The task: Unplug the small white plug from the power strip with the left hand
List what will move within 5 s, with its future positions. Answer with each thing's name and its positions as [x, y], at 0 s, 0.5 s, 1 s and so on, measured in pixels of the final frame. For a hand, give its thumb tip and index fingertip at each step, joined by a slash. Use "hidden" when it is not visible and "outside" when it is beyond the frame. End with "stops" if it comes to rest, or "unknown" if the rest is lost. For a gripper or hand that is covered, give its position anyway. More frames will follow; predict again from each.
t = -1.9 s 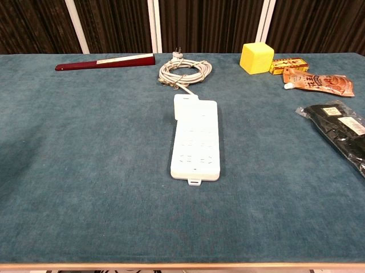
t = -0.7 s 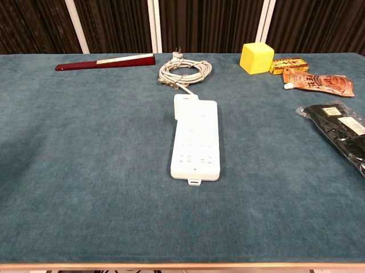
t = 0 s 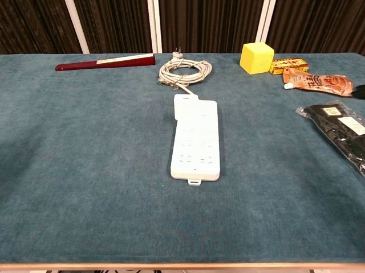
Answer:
small white plug: [186, 107] [186, 107] [186, 107] [186, 107] [186, 107] [186, 107] [186, 107] [186, 107] [186, 107] [188, 107] [193, 106]
left robot hand: outside outside outside [93, 97]/[108, 46] [141, 108]/[150, 71] [167, 115]/[173, 85] [173, 117]/[176, 92] [180, 122]/[183, 100] [182, 121]/[186, 102] [184, 120]/[188, 103] [190, 118]/[194, 102]
right robot hand: [364, 156]/[352, 94] [262, 178]/[226, 121] [225, 183]/[193, 134] [215, 195]/[187, 156] [210, 197]/[184, 159] [211, 197]/[184, 160] [215, 197]/[189, 160] [220, 194]/[193, 158] stops

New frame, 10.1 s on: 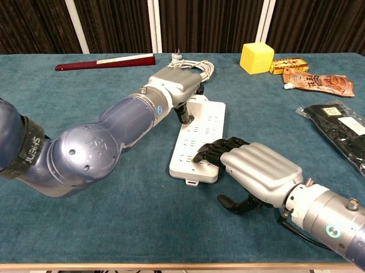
small white plug: [193, 107] [196, 107] [198, 106] [201, 105] [204, 102] [208, 100] [209, 98] [208, 95] [202, 83] [182, 61] [137, 77]
left robot hand: [192, 119]/[194, 102] [194, 120]/[197, 103] [197, 118]/[200, 102] [199, 116]/[201, 100] [201, 113]/[204, 98] [205, 110]/[208, 95] [205, 108]/[208, 93] [206, 105]/[207, 89] [201, 91]/[200, 75] [183, 68]/[178, 51] [137, 85]/[135, 66]
right robot hand: [218, 197]/[193, 161] [220, 197]/[194, 161] [220, 197]/[195, 160] [220, 197]/[195, 160] [221, 196]/[196, 159] [221, 197]/[195, 160] [218, 198]/[193, 161] [216, 198]/[192, 162] [216, 197]/[191, 160] [217, 193]/[190, 153] [219, 158]/[192, 110]

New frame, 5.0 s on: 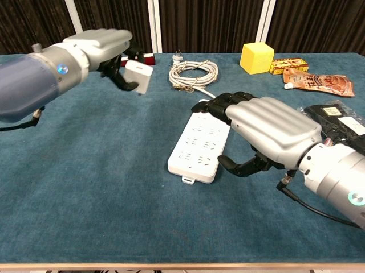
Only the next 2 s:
small white plug: [137, 77] [102, 113] [109, 122] stops
left robot hand: [137, 85]/[135, 66] [101, 120]/[96, 100] [85, 116]/[88, 75] [48, 117]/[52, 60] outside
right robot hand: [219, 158]/[192, 110] [232, 150]/[205, 101] [270, 134]/[245, 80] [340, 111]/[323, 54] outside

